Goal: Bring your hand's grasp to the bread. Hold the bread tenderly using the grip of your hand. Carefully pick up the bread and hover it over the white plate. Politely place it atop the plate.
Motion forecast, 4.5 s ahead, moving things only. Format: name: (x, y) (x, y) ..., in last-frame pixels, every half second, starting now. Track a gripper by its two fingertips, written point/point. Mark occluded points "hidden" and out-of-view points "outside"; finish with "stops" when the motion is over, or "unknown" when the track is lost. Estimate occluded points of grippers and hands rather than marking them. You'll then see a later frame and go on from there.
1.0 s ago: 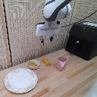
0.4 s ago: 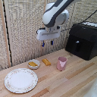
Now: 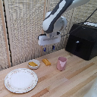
golden bread loaf: (46, 62) (46, 62) (46, 62) (47, 62) (47, 58) (45, 50) (40, 48) (32, 54) (25, 63) (22, 75)
gripper: (53, 49)/(46, 50) (52, 55)/(45, 56) (51, 59)/(44, 60) (50, 61)/(45, 63) (49, 59)/(45, 60) (48, 49)/(43, 50) (42, 46)/(37, 47) (34, 52)/(28, 53) (27, 62)/(21, 63) (24, 73)/(17, 75)

